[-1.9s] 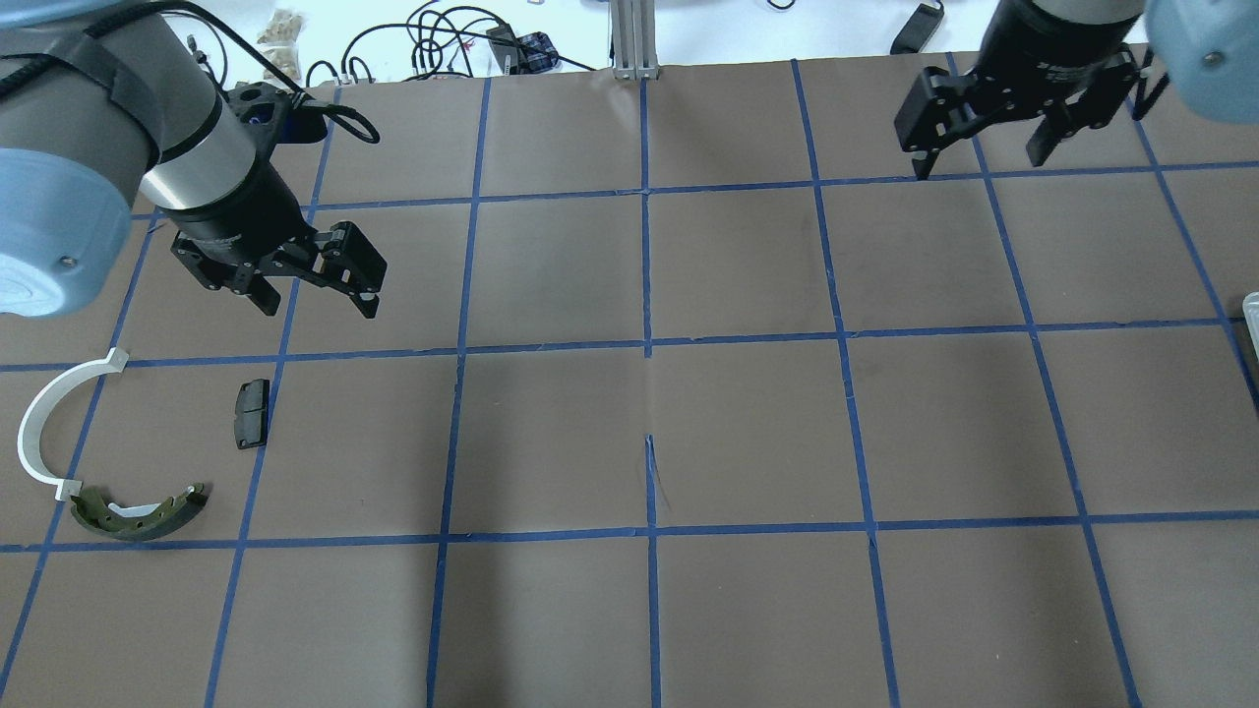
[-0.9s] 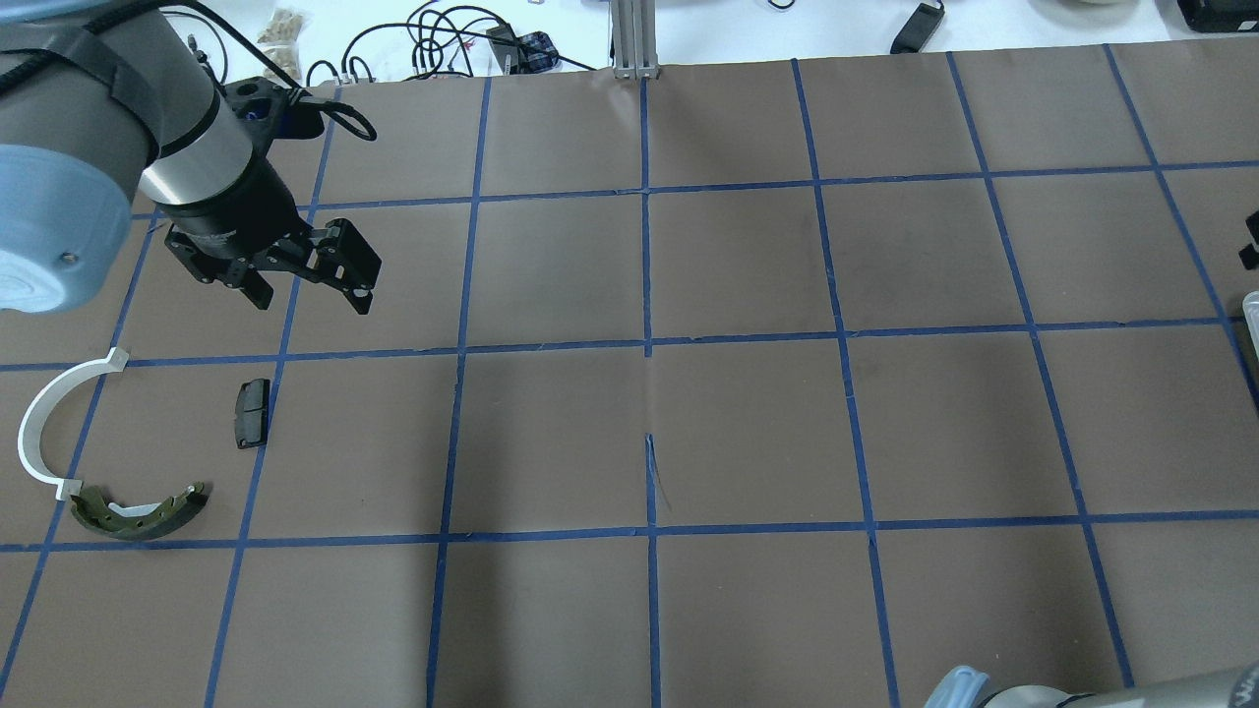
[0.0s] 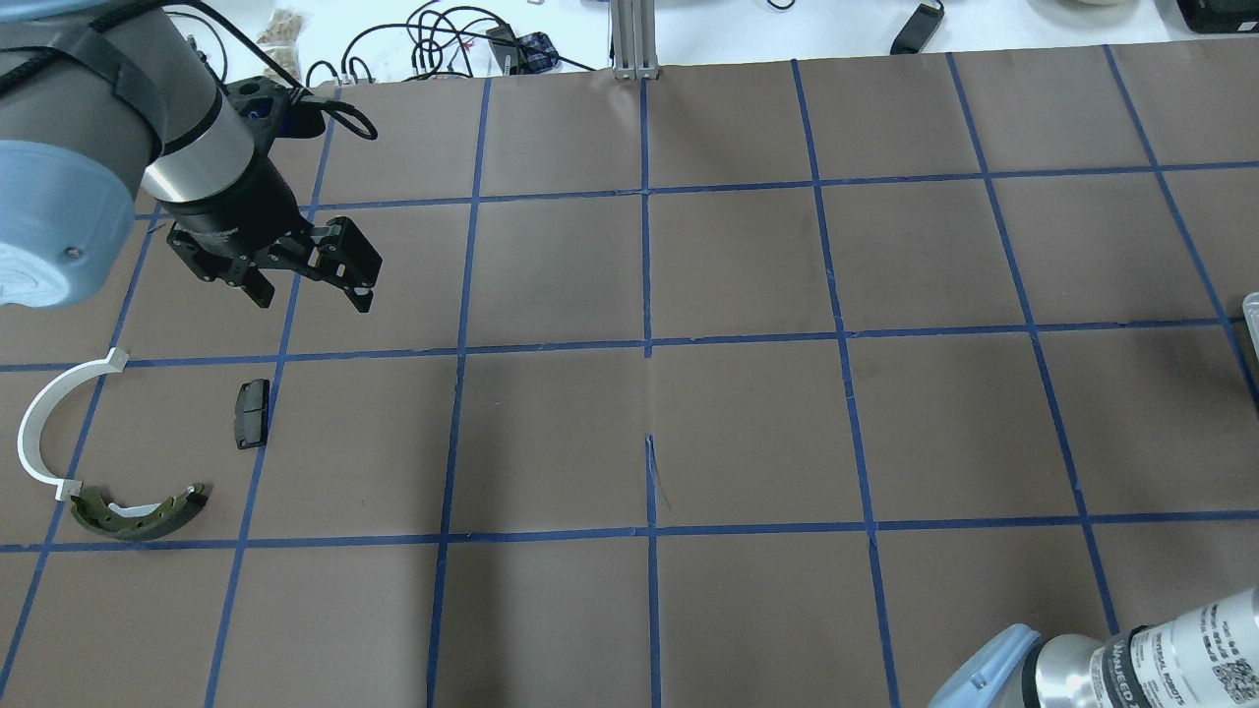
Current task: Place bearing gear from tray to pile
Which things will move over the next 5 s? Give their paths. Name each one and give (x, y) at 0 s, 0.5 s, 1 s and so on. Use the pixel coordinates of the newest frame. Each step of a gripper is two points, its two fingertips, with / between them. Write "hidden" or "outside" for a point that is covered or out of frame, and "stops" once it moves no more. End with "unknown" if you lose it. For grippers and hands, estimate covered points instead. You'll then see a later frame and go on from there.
robot's left gripper: (274, 300)/(364, 304) (275, 302)/(365, 306) (276, 304)/(366, 308) (279, 306)/(368, 309) (279, 303)/(369, 307) (277, 297)/(367, 301) (274, 293)/(364, 297) (276, 286)/(366, 289) (280, 281)/(369, 285) (303, 295)/(388, 297) (397, 304)/(476, 306)
robot's right gripper: outside outside outside outside outside (1257, 296)/outside (981, 264)/(993, 264) (718, 303)/(730, 304) (615, 379)/(628, 380) (675, 318)/(738, 321) (958, 236)/(1035, 228)

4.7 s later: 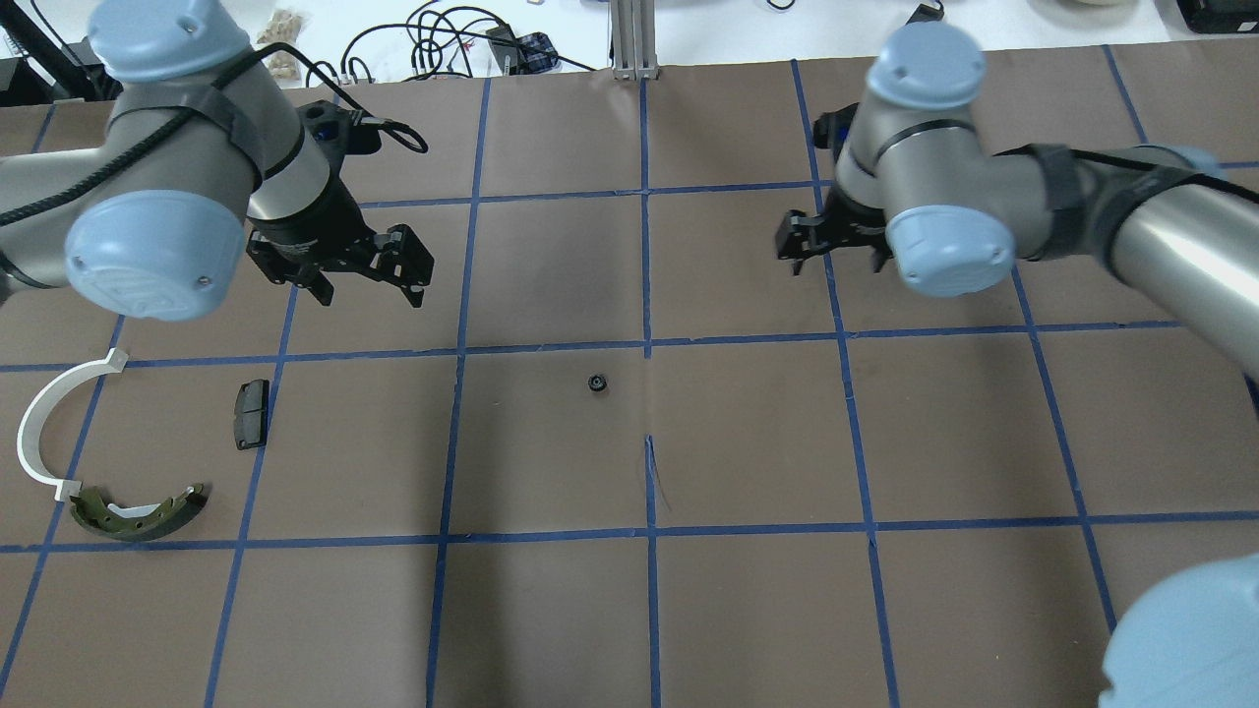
small black bearing gear: (598, 382) (598, 382) (598, 382) (598, 382) (598, 382) (569, 362) (538, 341) (507, 320) (322, 294) (203, 332) (175, 381)
small black bearing gear: hidden hidden hidden hidden hidden hidden hidden hidden (1010, 236) (752, 283) (616, 355)
robot's left gripper: (336, 298)/(418, 299) (460, 312)/(535, 316) (532, 337)/(600, 343) (559, 360)/(624, 370) (570, 370)/(625, 379) (576, 379)/(615, 386) (583, 375)/(600, 379) (502, 322)/(520, 324) (308, 284)/(326, 286) (174, 333)/(191, 334) (163, 387)/(180, 387)
robot's right gripper: (799, 268)/(873, 266) (1102, 243)/(1180, 228) outside outside outside outside outside outside (1015, 217)/(1034, 216) (725, 266)/(744, 268) (595, 362)/(613, 365)

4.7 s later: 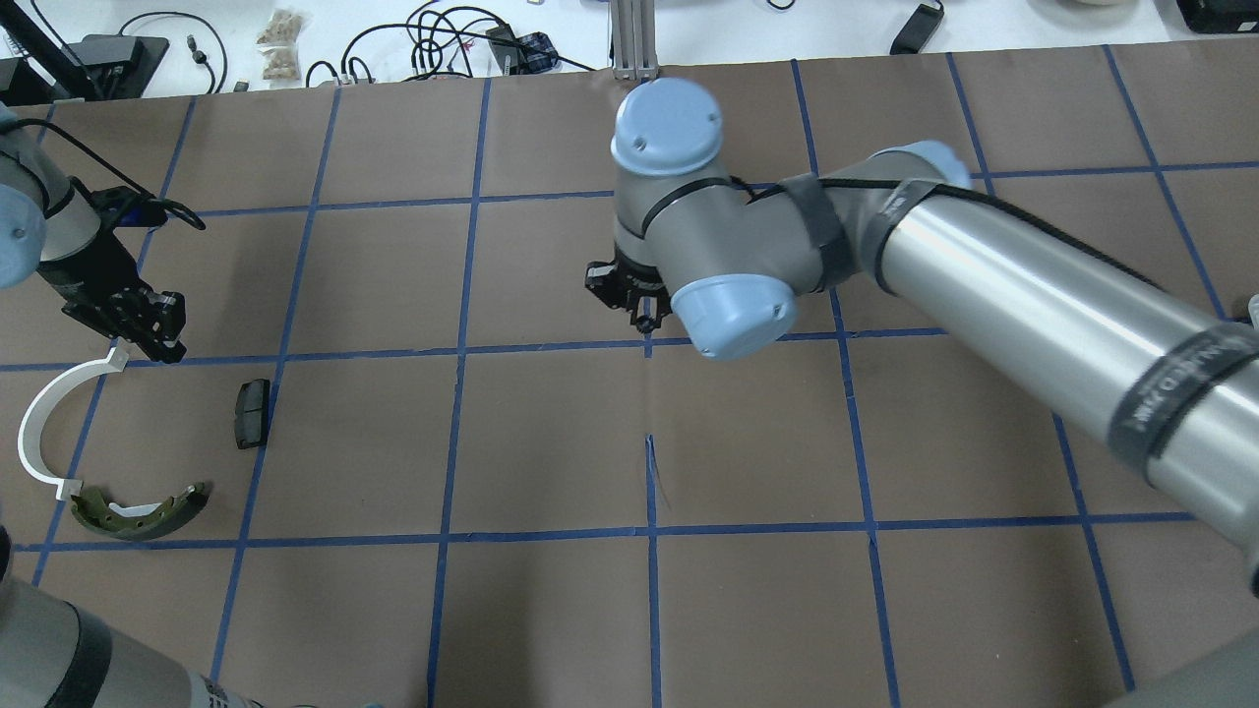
small black bearing gear: (169, 358) (180, 403) (188, 410) (193, 413) (193, 413) (193, 413) (193, 413) hidden hidden hidden (193, 413)
small black bearing gear: (645, 326) (589, 381) (584, 385) (584, 385) (584, 385) (584, 385) (584, 385) (584, 385) (584, 385) (584, 385) (530, 350)
robot's left gripper: (160, 359)/(177, 359) (170, 404)/(186, 404) (177, 411)/(194, 411) (154, 370)/(214, 371) (260, 291)/(329, 288) (429, 288)/(499, 295) (525, 333)/(592, 344) (549, 369)/(615, 378) (557, 381)/(606, 388) (572, 387)/(591, 389) (539, 356)/(555, 357)
robot's right gripper: (637, 320)/(656, 322) (583, 373)/(610, 375) (682, 264)/(752, 262) (816, 196)/(902, 191) (851, 172)/(946, 164) (855, 167)/(953, 160) (874, 158)/(973, 153) (886, 156)/(986, 150) stops

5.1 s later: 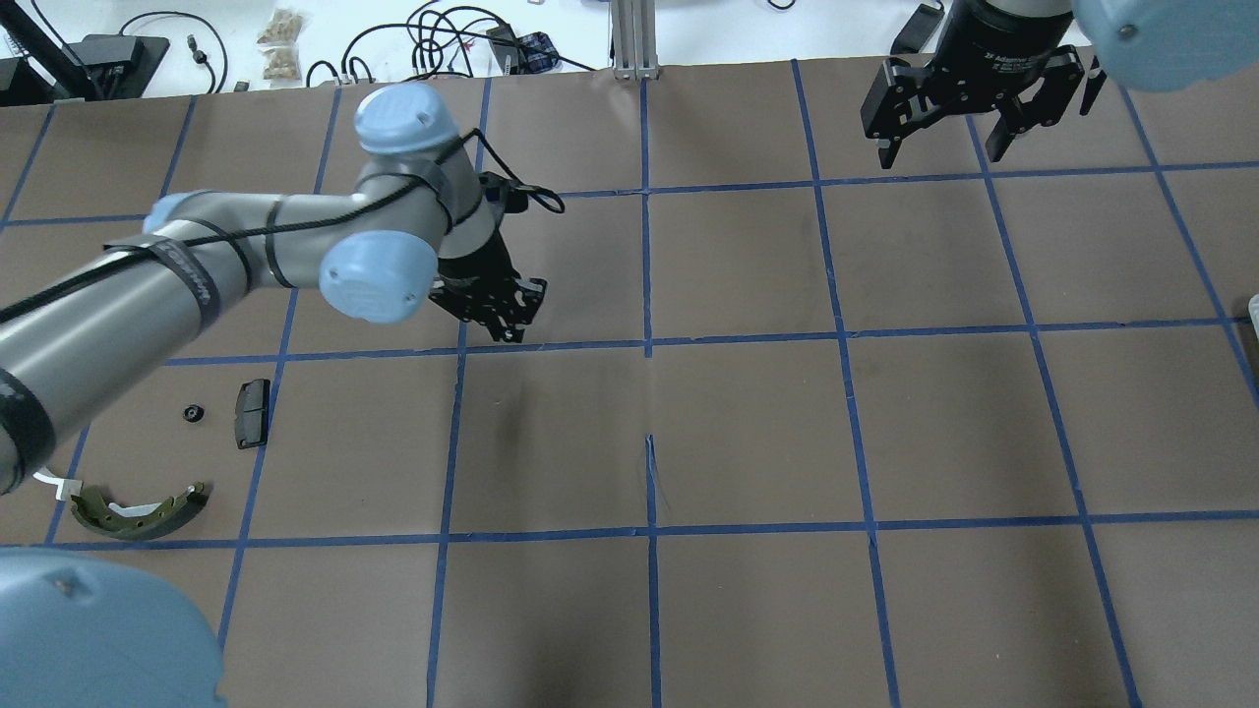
small black bearing gear: (510, 336) (384, 351) (258, 365) (164, 382) (159, 401) (165, 415) stops
robot's left gripper: (493, 334)/(510, 335) (285, 312)/(302, 311) (180, 359)/(195, 357) (160, 383)/(174, 381) (151, 402)/(165, 401) (156, 417)/(169, 416) (147, 416)/(174, 413) (153, 333)/(218, 325) (243, 225)/(319, 224) (307, 224)/(392, 231) (319, 248)/(405, 256)
robot's right gripper: (888, 161)/(988, 155) (889, 162)/(989, 156) (889, 163)/(988, 157) (887, 163)/(987, 157) (886, 163)/(986, 158) (888, 155)/(988, 150) (861, 165)/(962, 161) (856, 167)/(958, 164) (860, 173)/(961, 170) (868, 178)/(970, 173) (873, 176)/(975, 169)

